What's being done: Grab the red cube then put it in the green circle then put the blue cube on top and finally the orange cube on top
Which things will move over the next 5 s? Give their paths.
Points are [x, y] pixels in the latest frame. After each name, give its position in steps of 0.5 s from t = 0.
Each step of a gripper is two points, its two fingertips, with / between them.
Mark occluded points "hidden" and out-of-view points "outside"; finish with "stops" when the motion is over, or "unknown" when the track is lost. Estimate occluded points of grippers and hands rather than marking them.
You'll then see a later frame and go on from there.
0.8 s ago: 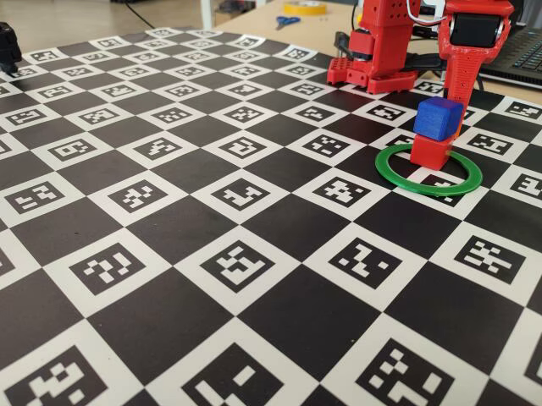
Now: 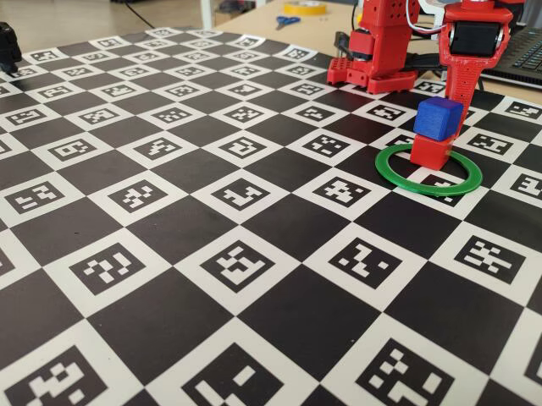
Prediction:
orange cube: [443, 124] hidden hidden [430, 85] [431, 55] [446, 39] [462, 34] [467, 48] [462, 63] [453, 76] [447, 83]
red robot gripper: [448, 141]/[444, 127] [445, 140]/[442, 126] [440, 129]/[437, 116] [432, 101]/[430, 91] [429, 71]/[434, 63] [439, 56]/[452, 48] [450, 52]/[470, 43] [454, 67]/[475, 58] [448, 82]/[469, 71] [438, 95]/[461, 83] [433, 102]/[457, 89]

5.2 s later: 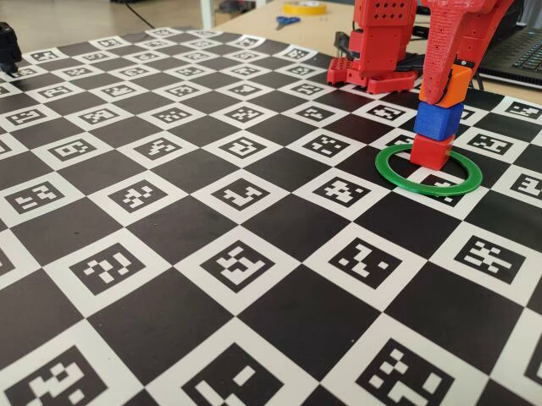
red robot gripper: [431, 104]/[456, 90] [424, 97]/[456, 87] [416, 89]/[456, 83] [409, 83]/[455, 77] [408, 41]/[453, 37] outside outside outside [277, 40]/[273, 40] [284, 71]/[277, 73] [301, 96]/[295, 98]

